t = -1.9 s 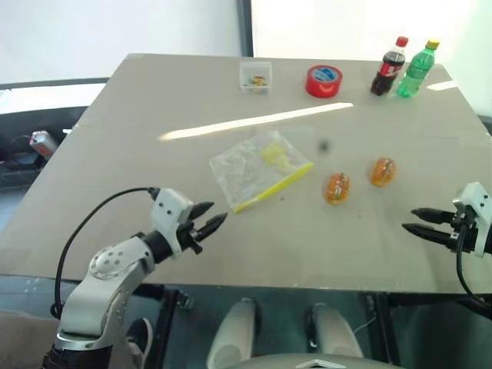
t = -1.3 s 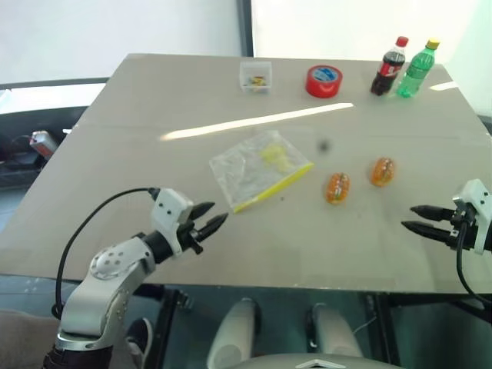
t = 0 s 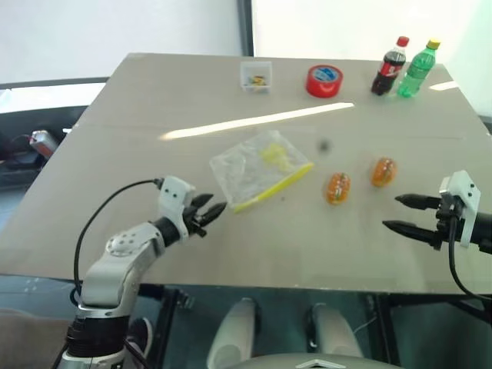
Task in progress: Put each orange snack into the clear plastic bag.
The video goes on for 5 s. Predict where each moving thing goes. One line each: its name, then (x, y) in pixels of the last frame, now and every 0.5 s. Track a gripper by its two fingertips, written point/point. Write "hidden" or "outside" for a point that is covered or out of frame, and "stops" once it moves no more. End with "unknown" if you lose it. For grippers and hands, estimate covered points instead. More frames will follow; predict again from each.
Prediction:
clear plastic bag with yellow zip: (260, 169) (271, 167) (284, 165) (278, 166) (270, 169) (263, 172) (259, 166) (254, 155) (257, 149) (253, 143) (251, 143)
orange snack bun: (338, 188) (339, 189) (340, 189) (336, 188) (333, 188) (331, 188) (331, 188) (331, 188) (331, 188) (328, 187) (325, 187)
orange snack bun: (384, 172) (384, 173) (385, 173) (382, 172) (378, 170) (376, 170) (375, 169) (377, 169) (377, 169) (374, 167) (372, 166)
left gripper: (228, 202)/(214, 194) (243, 186)/(233, 183) (254, 173)/(251, 175) (248, 173)/(243, 172) (242, 175)/(238, 174) (238, 179)/(234, 177) (233, 180)/(229, 179) (221, 165)/(214, 162) (215, 148)/(198, 139) (240, 173)/(227, 153) (247, 174)/(235, 153)
right gripper: (382, 222)/(394, 198) (372, 219)/(385, 192) (361, 216)/(375, 188) (323, 222)/(335, 188) (296, 206)/(306, 170) (292, 187)/(299, 161) (290, 173)/(289, 167) (286, 158)/(286, 153) (283, 150)/(284, 145) (276, 148)/(277, 143) (272, 148)/(273, 144)

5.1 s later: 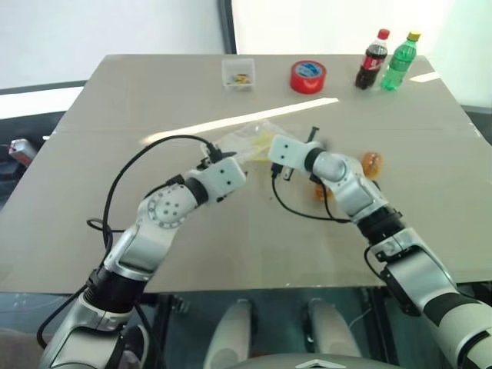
clear plastic bag with yellow zip: (251, 143) (251, 143) (251, 143) (251, 142) (250, 146) (247, 147) (243, 142) (247, 141) (246, 141) (264, 147) (268, 152)
orange snack bun: (325, 187) (325, 187) (325, 186) (324, 187) (324, 187) (325, 187) (327, 187) (326, 185) (324, 179) (300, 170) (295, 167)
left gripper: (247, 173)/(235, 152) (242, 167)/(236, 157) (241, 164)/(237, 159) (241, 162)/(238, 159) (244, 167)/(242, 163) (240, 165)/(237, 162) (235, 162)/(232, 159) (238, 160)/(235, 157) (237, 160)/(234, 157) (251, 170)/(248, 167) (258, 178)/(256, 175)
right gripper: (271, 148)/(272, 144) (277, 153)/(283, 134) (281, 155)/(288, 136) (277, 151)/(281, 143) (262, 160)/(265, 146) (277, 168)/(286, 144) (307, 170)/(332, 144) (312, 191)/(328, 171) (317, 187)/(327, 173) (297, 180)/(313, 165) (293, 178)/(311, 160)

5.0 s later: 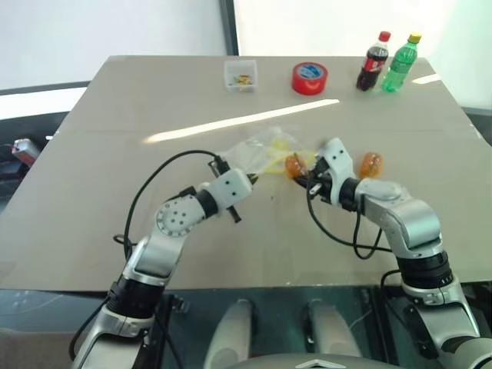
clear plastic bag with yellow zip: (268, 152) (272, 155) (264, 155) (269, 154) (273, 152) (277, 151) (274, 150) (268, 149) (262, 150) (257, 150) (255, 152)
orange snack bun: (295, 167) (293, 165) (283, 160) (285, 159) (287, 158) (289, 158) (288, 157) (284, 153) (277, 151) (270, 148) (269, 149)
orange snack bun: (371, 167) (370, 165) (369, 165) (371, 165) (373, 165) (374, 165) (329, 164) (290, 161) (293, 158) (295, 155) (289, 164)
left gripper: (258, 178)/(256, 175) (269, 178)/(267, 175) (274, 191)/(272, 188) (269, 181)/(267, 178) (265, 170)/(262, 167) (261, 161)/(258, 159) (262, 163)/(258, 160) (265, 168)/(261, 166) (266, 165)/(262, 163) stops
right gripper: (293, 178)/(311, 160) (290, 174)/(308, 157) (289, 175)/(303, 151) (315, 174)/(329, 151) (341, 173)/(355, 151) (364, 172)/(375, 152) (323, 173)/(337, 154) (289, 170)/(304, 152) (286, 169)/(306, 150) (282, 168)/(307, 147) (286, 167)/(306, 149)

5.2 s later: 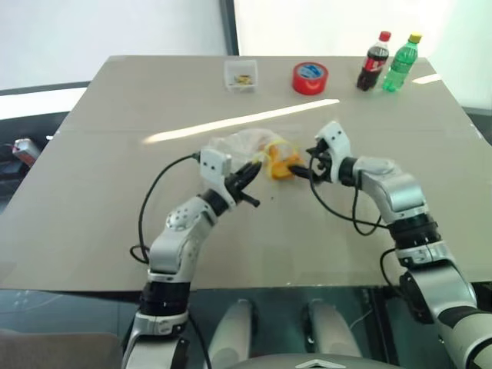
clear plastic bag with yellow zip: (254, 152) (252, 154) (250, 154) (248, 154) (248, 153) (253, 154) (269, 161) (280, 167) (277, 167) (290, 162) (304, 156)
orange snack bun: (269, 150) (267, 151) (261, 151) (256, 150) (256, 150) (258, 149) (274, 151) (289, 152) (288, 151) (290, 155) (293, 159)
orange snack bun: (286, 168) (288, 169) (282, 164) (276, 159) (279, 160) (287, 163) (297, 165) (299, 168) (288, 169) (297, 172) (305, 176)
left gripper: (262, 162)/(258, 161) (259, 169)/(255, 168) (260, 173)/(256, 171) (261, 176)/(258, 175) (262, 176)/(258, 174) (270, 177)/(266, 176) (284, 190)/(281, 188) (289, 199)/(285, 196) (280, 198)/(277, 195) (289, 175)/(285, 173) (298, 152)/(294, 150)
right gripper: (288, 167)/(305, 150) (299, 177)/(316, 157) (287, 165)/(304, 150) (275, 148)/(291, 138) (281, 138)/(285, 134) (292, 143)/(295, 139) (310, 158)/(313, 154) (321, 172)/(324, 168) (311, 179)/(314, 175) (324, 169)/(327, 165) (338, 159)/(341, 155)

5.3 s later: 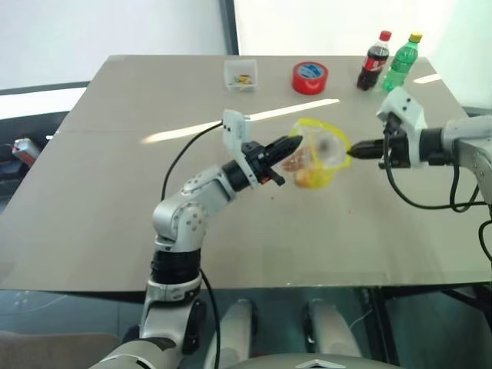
clear plastic bag with yellow zip: (312, 153) (306, 157) (303, 158) (304, 158) (305, 158) (308, 161) (306, 166) (301, 168) stops
orange snack bun: (294, 161) (294, 161) (293, 161) (294, 161) (292, 161) (287, 165) (286, 171) stops
orange snack bun: (310, 178) (307, 177) (304, 177) (303, 176) (307, 175) (299, 179) (297, 180) stops
left gripper: (303, 138)/(299, 136) (280, 154)/(277, 153) (275, 160)/(271, 158) (276, 164)/(273, 162) (271, 155)/(268, 152) (284, 148)/(281, 145) (287, 161)/(284, 158) (285, 165)/(283, 161) stops
right gripper: (347, 153)/(349, 149) (345, 156)/(353, 144) (345, 158)/(351, 146) (339, 152)/(342, 145) (351, 144)/(354, 138) (371, 143)/(380, 122) (304, 162)/(304, 139) (285, 167)/(283, 144) (286, 165)/(282, 143) (286, 169)/(282, 147) (286, 169)/(283, 154)

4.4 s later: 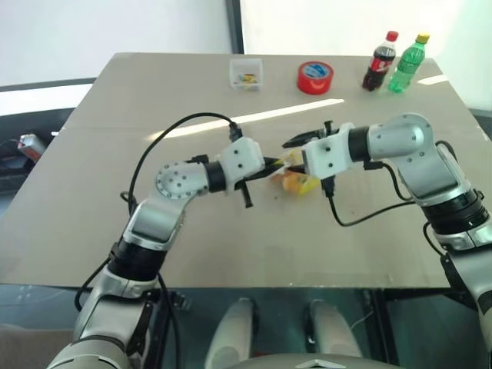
left gripper: (284, 164)/(281, 159) (283, 163)/(280, 159) (282, 163)/(280, 160) (282, 166)/(280, 161) (264, 164)/(262, 160) (269, 163)/(267, 159) (271, 165)/(268, 161) (272, 166)/(269, 162) stops
right gripper: (286, 168)/(281, 146) (286, 171)/(282, 153) (285, 164)/(284, 158) (287, 163)/(285, 158) (338, 150)/(338, 144) (304, 157)/(303, 149) (287, 163)/(286, 150) (278, 167)/(276, 152) (277, 165)/(275, 155) (280, 162)/(279, 157) (310, 155)/(309, 151)

